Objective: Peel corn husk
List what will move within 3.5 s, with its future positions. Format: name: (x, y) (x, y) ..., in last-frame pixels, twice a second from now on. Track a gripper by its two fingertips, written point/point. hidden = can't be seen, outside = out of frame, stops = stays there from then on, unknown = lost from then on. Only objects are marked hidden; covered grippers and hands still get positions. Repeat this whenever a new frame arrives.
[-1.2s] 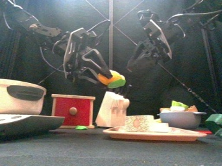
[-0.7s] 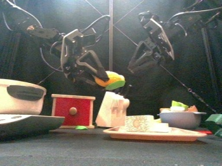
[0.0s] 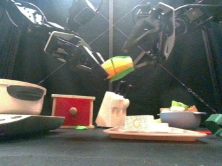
yellow toy corn with green husk: (117, 68) (121, 71) (123, 73) (121, 76) stops
left gripper: (108, 75)/(106, 69) (112, 79)/(111, 72) (114, 80)/(112, 72) (114, 85)/(111, 76) (113, 87)/(110, 78) (113, 87)/(110, 78) (114, 86)/(111, 78) (114, 86)/(111, 78)
right gripper: (123, 51)/(132, 69) (120, 61)/(134, 75) (122, 64)/(130, 72) (120, 66)/(127, 73) stops

